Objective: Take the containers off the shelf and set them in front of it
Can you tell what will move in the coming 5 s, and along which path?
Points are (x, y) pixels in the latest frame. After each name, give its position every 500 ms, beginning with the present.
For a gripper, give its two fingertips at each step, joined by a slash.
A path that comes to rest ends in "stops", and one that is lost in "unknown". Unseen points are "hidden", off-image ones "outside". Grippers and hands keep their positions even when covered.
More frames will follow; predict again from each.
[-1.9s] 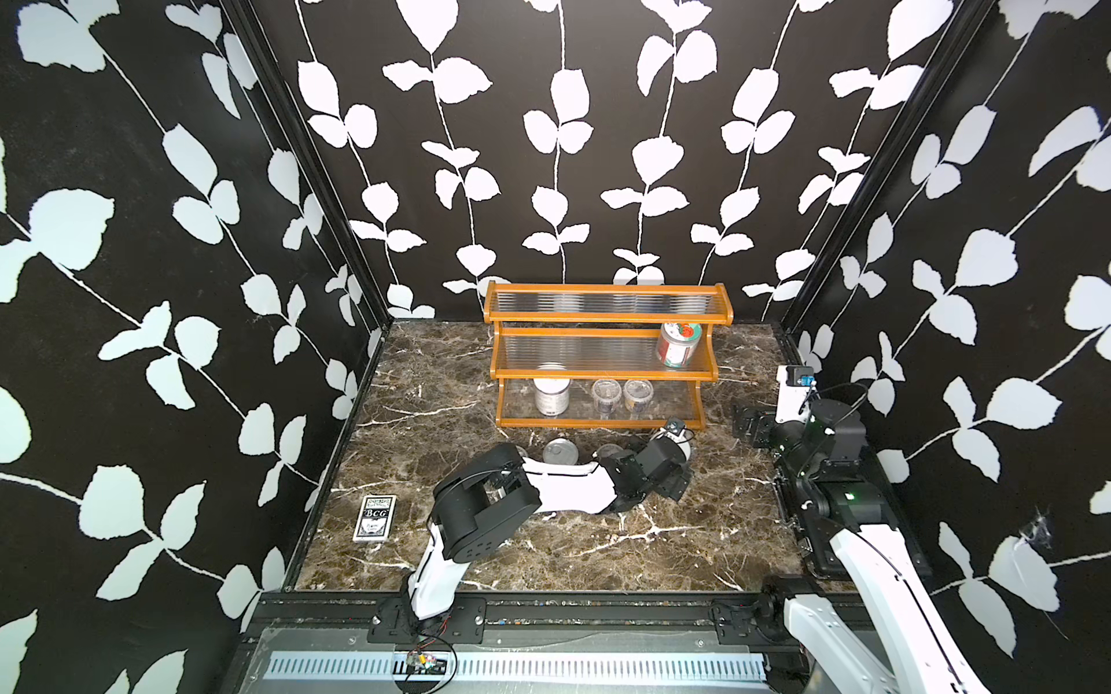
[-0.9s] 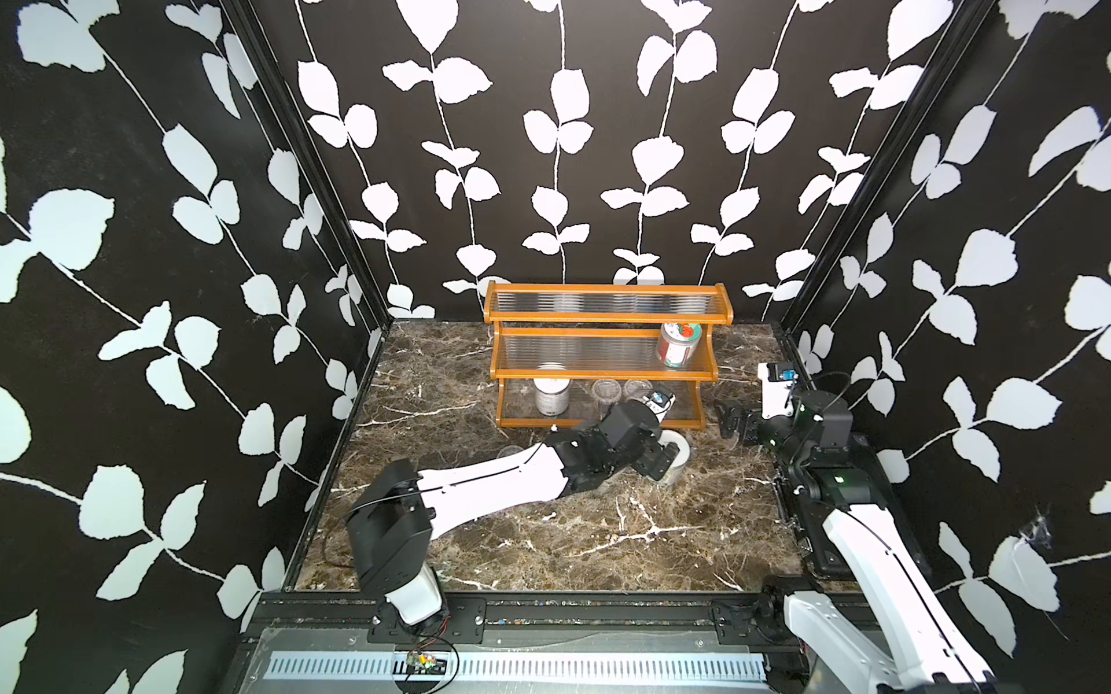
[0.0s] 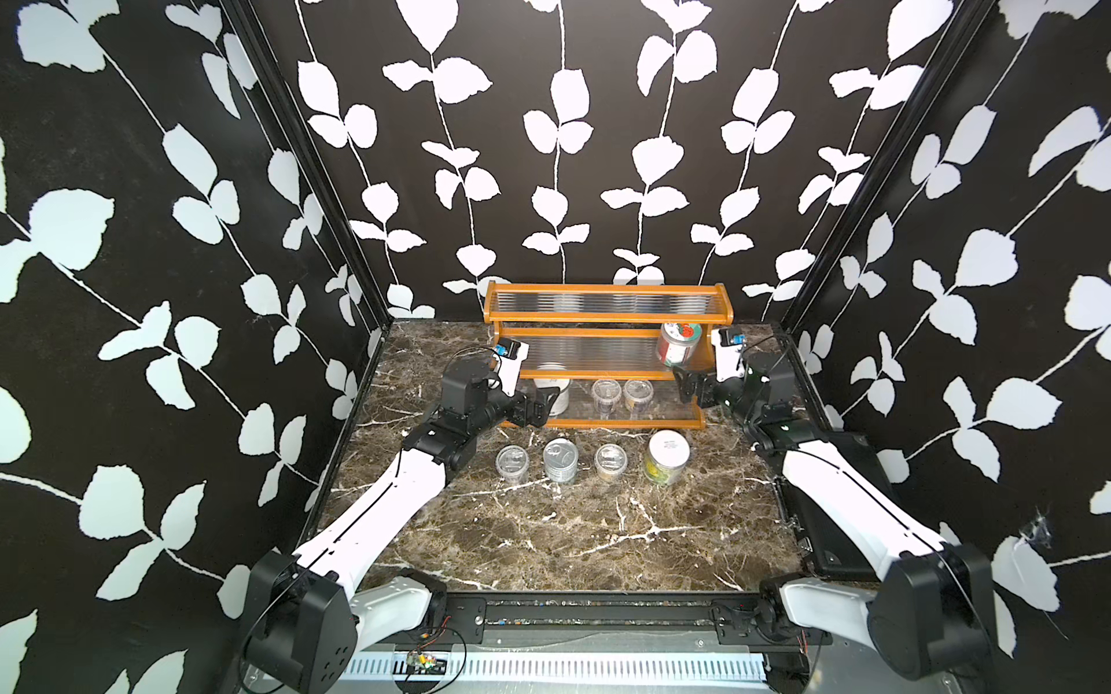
jar with tomato-print lid: (677, 344) (677, 344) (677, 344) (678, 344) (672, 371) (606, 437) (555, 478) (513, 510) stops
robot's left gripper: (521, 375)/(559, 391) (520, 371)/(556, 383) (520, 381)/(555, 389) (523, 386)/(556, 394) (521, 392)/(554, 401) (514, 402)/(549, 413) (497, 411)/(536, 421) (479, 413)/(522, 422) stops
robot's right gripper: (674, 369)/(714, 361) (664, 343)/(704, 337) (660, 334)/(694, 329) (660, 333)/(694, 325) (659, 372)/(690, 354) (595, 448)/(613, 414) (535, 530)/(539, 488) (510, 533)/(514, 492) (506, 534)/(509, 490) (504, 530)/(508, 480) (530, 540)/(533, 492)

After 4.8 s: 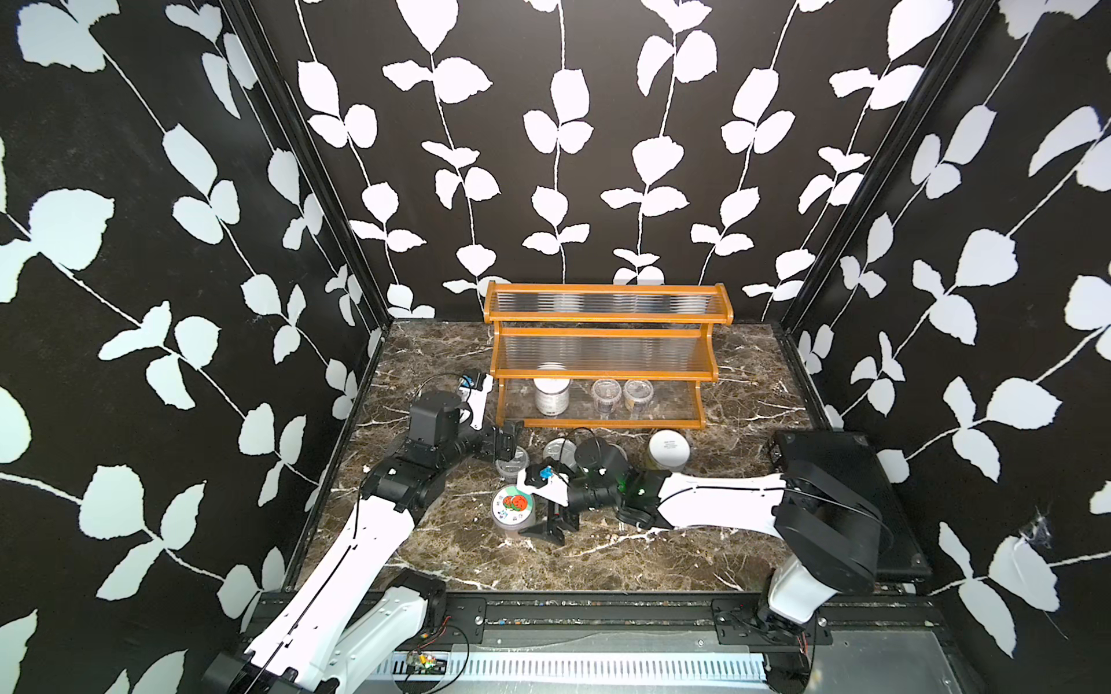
robot's left gripper: (479, 414)/(522, 424) (482, 415)/(524, 426) (482, 415)/(524, 426) (482, 415)/(524, 425) (500, 415)/(540, 424) (520, 403)/(560, 411) (532, 389)/(571, 395) (534, 384)/(573, 390) (538, 383)/(569, 388) (539, 390)/(570, 399) (539, 401)/(570, 413)
robot's right gripper: (520, 535)/(524, 484) (533, 545)/(536, 502) (521, 533)/(525, 495) (522, 531)/(526, 493) (568, 484)/(584, 441) (638, 423)/(674, 394) (658, 409)/(697, 387) stops

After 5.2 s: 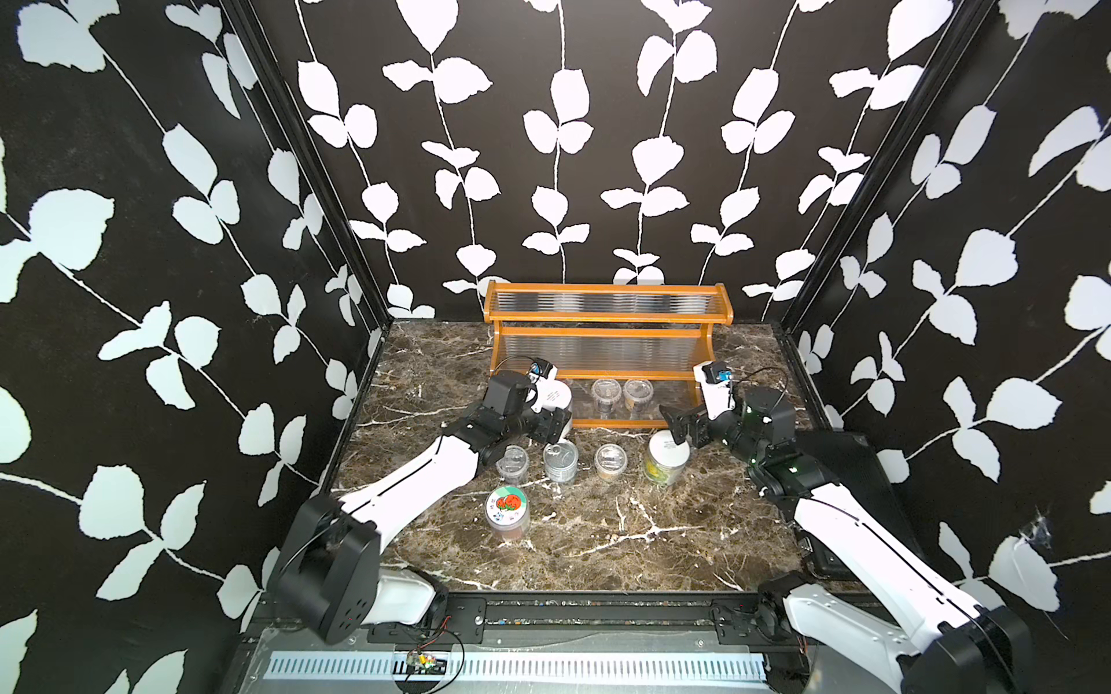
white jar with white lid: (552, 406) (578, 455) (573, 473) (568, 491) (564, 507) stops
robot's left gripper: (539, 401)/(569, 415) (564, 441)/(595, 467) (550, 488)/(582, 511) (547, 496)/(580, 515) (544, 496)/(580, 518) (544, 490)/(582, 514) (544, 481)/(584, 507) (538, 454)/(578, 480) (518, 429)/(559, 448) stops
robot's right gripper: (661, 407)/(700, 388) (662, 407)/(701, 388) (661, 408)/(699, 389) (660, 411)/(699, 391) (660, 414)/(698, 395) (660, 413)/(699, 394) (660, 414)/(698, 394) (647, 422)/(684, 402) (594, 416)/(632, 403) (589, 405)/(626, 401) (585, 400)/(621, 397)

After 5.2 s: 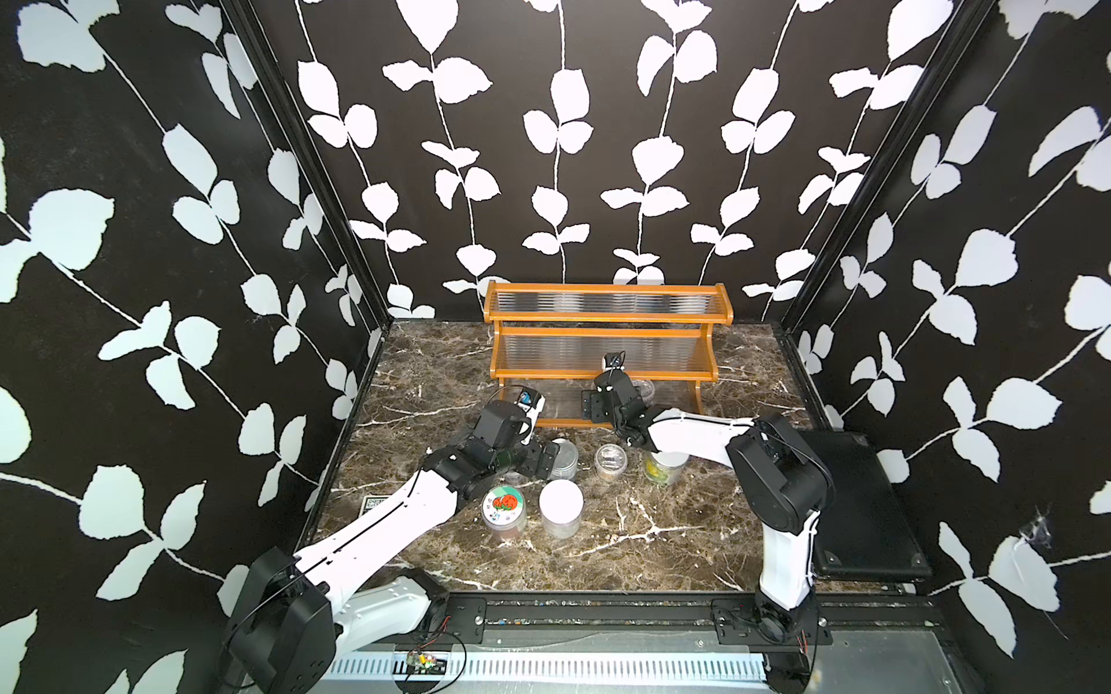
small clear plastic container: (606, 396) (604, 395) (603, 395) (605, 403) (609, 426) (616, 472) (617, 507) stops
robot's right gripper: (586, 394)/(622, 392) (589, 384)/(619, 382) (587, 385)/(614, 382) (591, 397)/(617, 390) (591, 418)/(616, 406) (602, 486)/(618, 460) (605, 525)/(616, 495) (599, 519)/(611, 490) (601, 527)/(613, 495) (605, 526)/(622, 482) (616, 439)/(654, 418)

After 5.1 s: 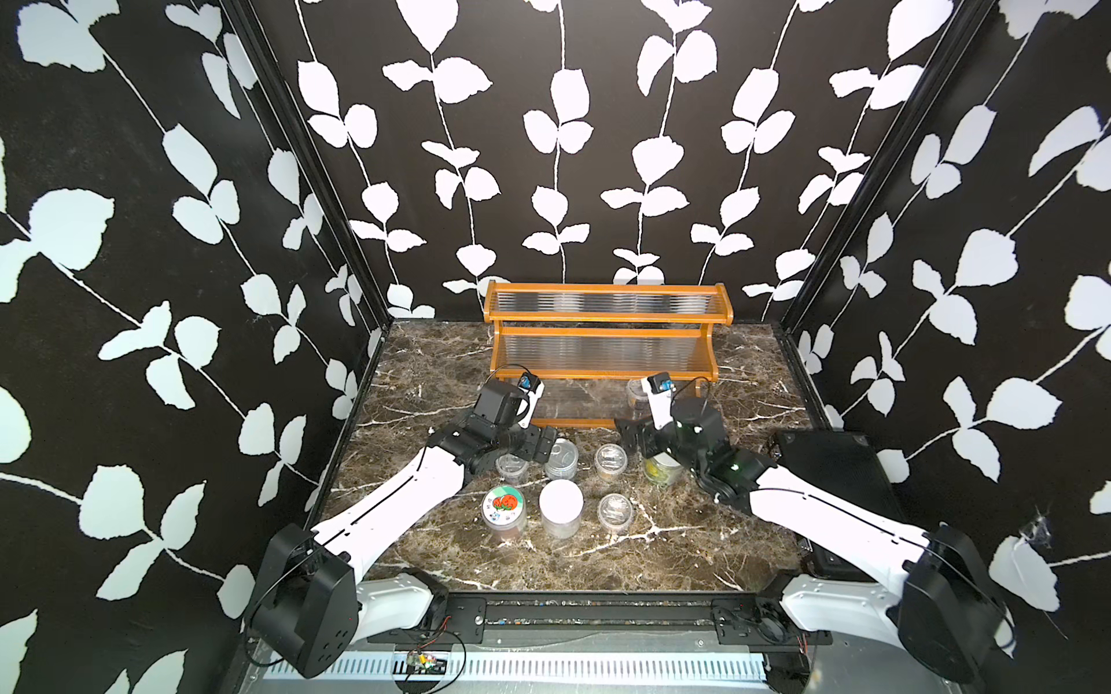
small clear plastic container: (641, 396) (641, 396) (638, 396) (635, 396) (627, 405) (631, 444) (660, 501) (662, 507) stops
robot's left gripper: (516, 421)/(555, 437) (516, 421)/(555, 437) (519, 418)/(559, 434) (520, 419)/(559, 434) (521, 419)/(560, 434) (520, 420)/(559, 435) (530, 424)/(567, 441) (527, 430)/(564, 447) (515, 435)/(554, 452) (502, 438)/(541, 455) (409, 418)/(458, 416)
robot's right gripper: (616, 420)/(656, 405) (629, 402)/(671, 398) (621, 392)/(660, 389) (623, 383)/(651, 381) (611, 393)/(637, 388) (615, 448)/(638, 429) (646, 510)/(669, 487) (648, 511)/(673, 491) (648, 512)/(679, 491) (652, 512)/(688, 487) (697, 438)/(744, 433)

